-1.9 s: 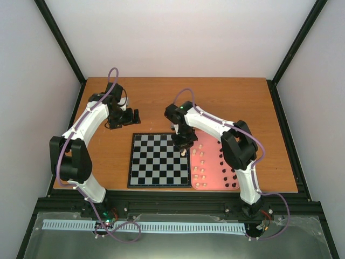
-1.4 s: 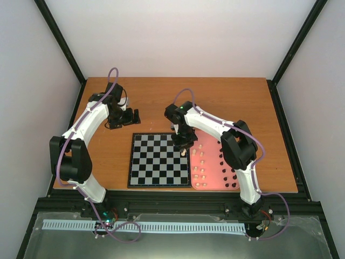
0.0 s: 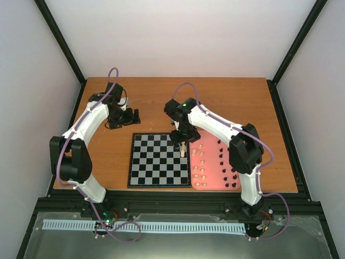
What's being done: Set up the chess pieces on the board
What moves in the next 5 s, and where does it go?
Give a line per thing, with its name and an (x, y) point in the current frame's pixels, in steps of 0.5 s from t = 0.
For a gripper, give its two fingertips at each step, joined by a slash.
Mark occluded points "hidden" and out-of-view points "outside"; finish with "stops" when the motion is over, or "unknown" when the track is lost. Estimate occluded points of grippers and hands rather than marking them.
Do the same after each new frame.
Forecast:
white chess king: (194, 152) (194, 152) (194, 152) (194, 152) (195, 151) (193, 152) (188, 158) (185, 159) stops
robot's right gripper: (177, 148)/(191, 143) (189, 151)/(199, 149) (189, 152)/(197, 150) (191, 152)/(196, 151) (193, 152)/(196, 151) (187, 153)/(190, 152) (184, 158)/(187, 158) (182, 158)/(185, 157) (182, 158)/(184, 157) (180, 158)/(185, 157) (179, 159)/(188, 155)

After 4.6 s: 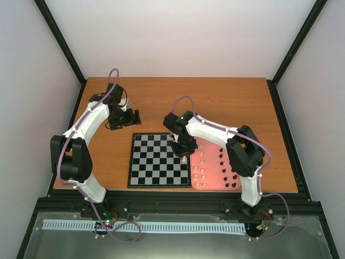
white chess bishop: (196, 168) (196, 168) (196, 168) (196, 168) (196, 168) (196, 168) (192, 163) (186, 164) stops
robot's right gripper: (180, 159)/(185, 157) (180, 157)/(190, 153) (189, 168)/(200, 164) (190, 168)/(199, 166) (191, 169)/(198, 167) (193, 169)/(196, 168) (190, 162)/(193, 162) (185, 164)/(188, 163) (183, 164)/(185, 163) (181, 166)/(186, 163) (181, 163)/(192, 159)

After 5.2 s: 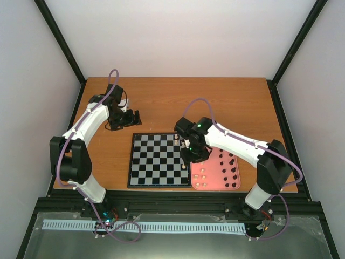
white chess knight: (196, 176) (196, 176) (196, 176) (196, 176) (194, 176) (185, 171) stops
robot's right gripper: (185, 166)/(197, 162) (191, 175)/(201, 171) (191, 176)/(199, 174) (193, 176)/(197, 175) (192, 173)/(195, 172) (184, 170)/(187, 169) (183, 171)/(186, 170) (182, 171)/(186, 170) (181, 171)/(190, 168) (193, 183)/(201, 180) (193, 185)/(200, 183)

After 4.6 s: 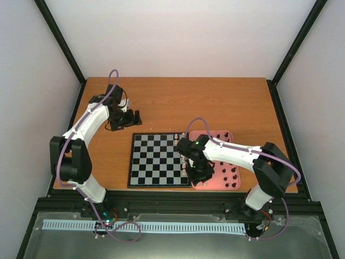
white chess rook: (197, 185) (197, 185) (197, 185) (195, 181) (189, 178) (186, 179) stops
robot's right gripper: (194, 185)/(202, 182) (193, 186)/(199, 183) (196, 186)/(198, 185) (192, 179)/(194, 179) (187, 177)/(189, 176) (184, 178)/(186, 177) (184, 179)/(186, 178) (182, 180)/(187, 177) (181, 170)/(193, 165) (196, 148)/(207, 146) (197, 143)/(204, 141)

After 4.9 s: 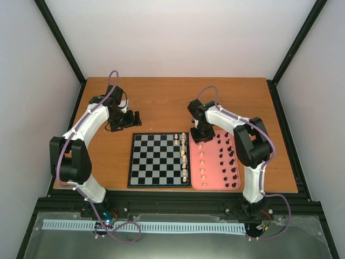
white chess pawn: (200, 146) (200, 146) (200, 146) (200, 146) hidden hidden hidden hidden (176, 148) stops
robot's right gripper: (197, 143)/(204, 142) (196, 144)/(203, 142) (197, 147)/(203, 146) (199, 146)/(201, 146) (183, 136)/(185, 135) (174, 145)/(176, 144) (174, 147)/(175, 146) (174, 148)/(177, 147) (175, 148)/(177, 147) (172, 149)/(178, 146) (178, 140)/(185, 138)

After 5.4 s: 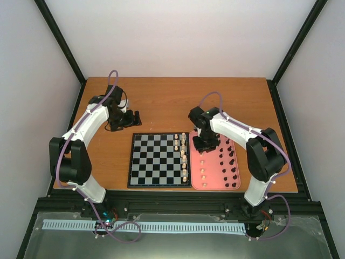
white chess pawn: (202, 154) (202, 154) (202, 154) (202, 153) hidden hidden hidden hidden (176, 154) stops
robot's right gripper: (200, 153)/(206, 152) (197, 154)/(203, 153) (199, 156)/(204, 155) (201, 155)/(203, 154) (186, 138)/(188, 138) (173, 150)/(175, 149) (173, 154)/(175, 153) (174, 154)/(176, 153) stops

